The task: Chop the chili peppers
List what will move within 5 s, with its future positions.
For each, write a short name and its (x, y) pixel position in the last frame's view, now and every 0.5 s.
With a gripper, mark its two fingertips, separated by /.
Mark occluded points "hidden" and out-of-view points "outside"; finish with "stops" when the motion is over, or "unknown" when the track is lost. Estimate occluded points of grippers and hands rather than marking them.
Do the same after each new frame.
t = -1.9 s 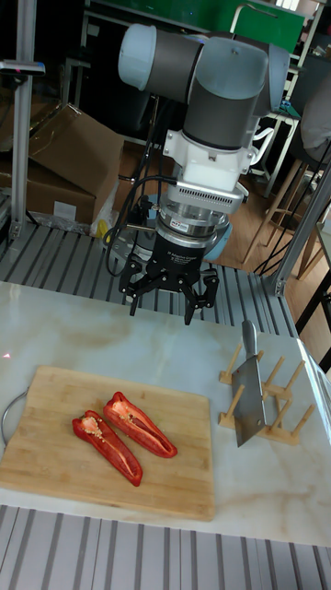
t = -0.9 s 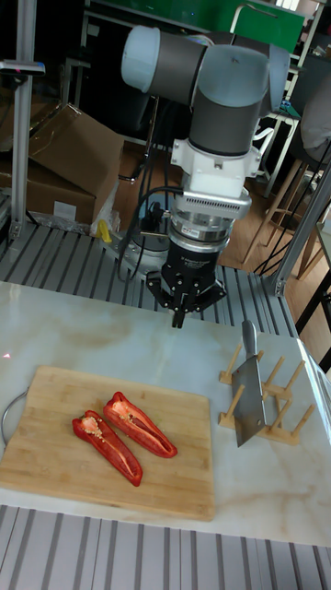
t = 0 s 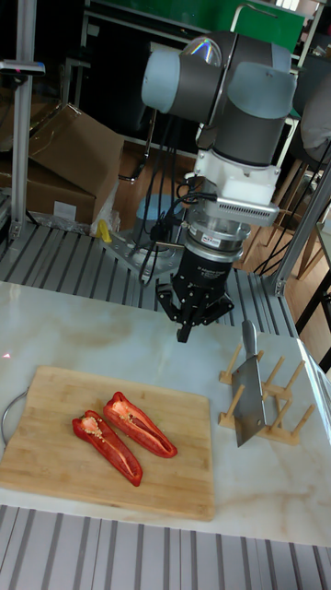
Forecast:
black two-finger gripper: (180, 341)/(184, 342) (179, 349)/(183, 350) (176, 346)/(180, 347) (170, 341)/(174, 342) (179, 345)/(183, 346) (207, 347)/(211, 348) (238, 347)/(242, 348) (244, 349)/(250, 352) (252, 352)/(261, 355) (256, 359)/(267, 362) (256, 365)/(269, 369)

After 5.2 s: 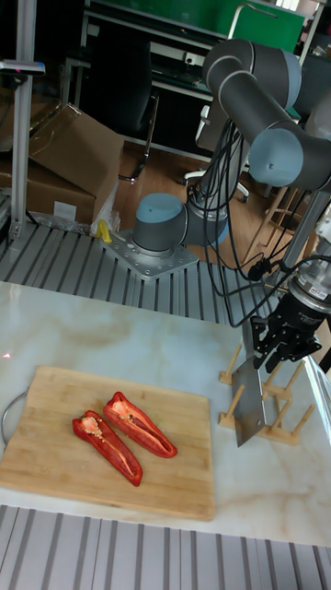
black two-finger gripper: (256, 368)/(269, 372) (256, 370)/(269, 373) (255, 371)/(266, 375) (254, 372)/(263, 375) (254, 373)/(263, 375) (253, 372)/(262, 375) (252, 372)/(261, 374) (251, 373)/(259, 375) (249, 374)/(257, 377) (248, 375)/(256, 378) (247, 377)/(255, 379)

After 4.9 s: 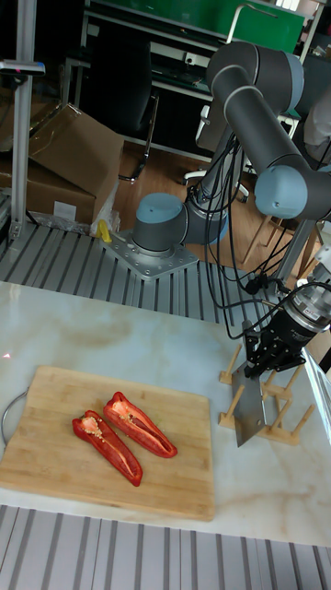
steel cleaver: (249, 390) (249, 390) (249, 390) (249, 390) (249, 390) (249, 390) (249, 390) (249, 390) (252, 388) (256, 384) (265, 369)
black two-finger gripper: (247, 376)/(255, 378) (247, 378)/(254, 379) (247, 379)/(254, 380) (247, 379)/(253, 381) (246, 379)/(253, 381) (246, 379)/(252, 381) (246, 378)/(251, 379) (246, 377)/(250, 378) (249, 374)/(252, 375) (252, 369)/(255, 370) (256, 354)/(259, 354)

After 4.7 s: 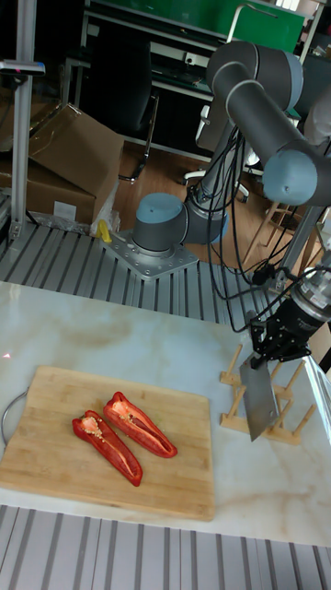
steel cleaver: (258, 383) (269, 360) (281, 338) (255, 334) (237, 335) (232, 342) (231, 346) (225, 351) (204, 363) (188, 372) (178, 381)
black two-finger gripper: (254, 368)/(257, 368) (258, 344)/(261, 344) (262, 321)/(265, 320) (235, 321)/(238, 320) (217, 325)/(219, 324) (212, 334)/(214, 333) (211, 340)/(212, 338) (205, 343)/(206, 341) (183, 350)/(186, 348) (168, 356)/(171, 355) (161, 360)/(164, 359)

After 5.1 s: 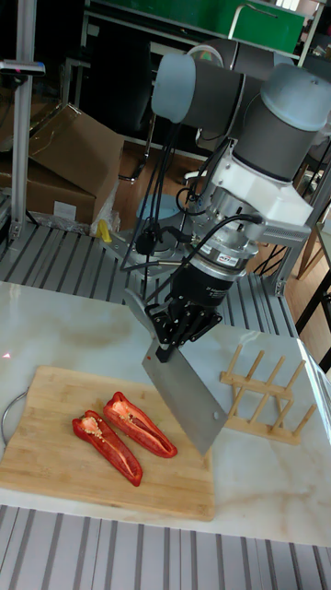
steel cleaver: (178, 381) (178, 389) (179, 398) (181, 408) (184, 418) (186, 429) (185, 430) (182, 430) (182, 440) (181, 445) (180, 443)
black two-finger gripper: (161, 360)/(164, 359) (163, 368)/(166, 368) (164, 376)/(167, 376) (167, 386)/(171, 386) (171, 396)/(174, 396) (175, 406)/(178, 406) (174, 407)/(177, 407) (172, 407)/(175, 407) (172, 417)/(176, 417) (172, 422)/(176, 422) (172, 421)/(175, 421)

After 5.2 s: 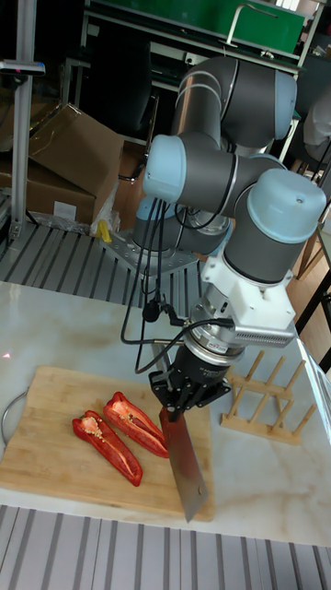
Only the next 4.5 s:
steel cleaver: (180, 442) (178, 438) (177, 435) (175, 432) (173, 431) (170, 430) (167, 431) (164, 431) (155, 425) (146, 417)
black two-finger gripper: (172, 420)/(175, 420) (170, 417)/(174, 417) (168, 413)/(172, 413) (166, 411)/(170, 411) (164, 411)/(168, 411) (160, 410)/(164, 410) (155, 410)/(159, 410) (150, 409)/(154, 409) (137, 407)/(141, 406) (127, 405)/(130, 403)

